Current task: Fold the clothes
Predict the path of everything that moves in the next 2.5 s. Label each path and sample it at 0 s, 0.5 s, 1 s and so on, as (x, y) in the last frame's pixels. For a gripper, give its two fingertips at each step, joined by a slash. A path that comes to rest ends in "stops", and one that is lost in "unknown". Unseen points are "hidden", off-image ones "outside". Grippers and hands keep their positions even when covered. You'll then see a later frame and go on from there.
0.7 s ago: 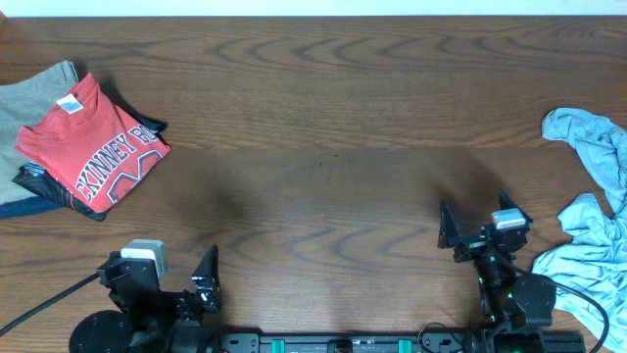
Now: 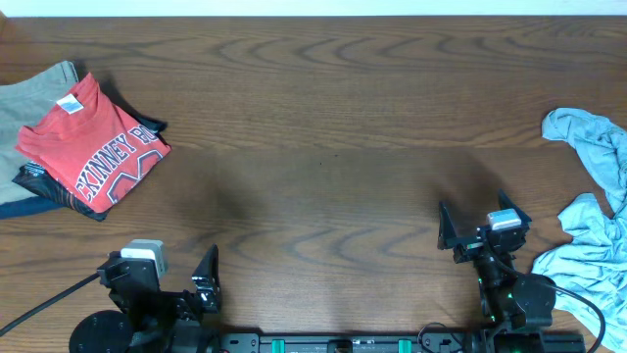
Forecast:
robot's left gripper: (155, 244)/(212, 252) (155, 244)/(212, 252) (143, 247)/(201, 247) (158, 210)/(210, 208) (161, 203)/(210, 199) (161, 203)/(210, 199)

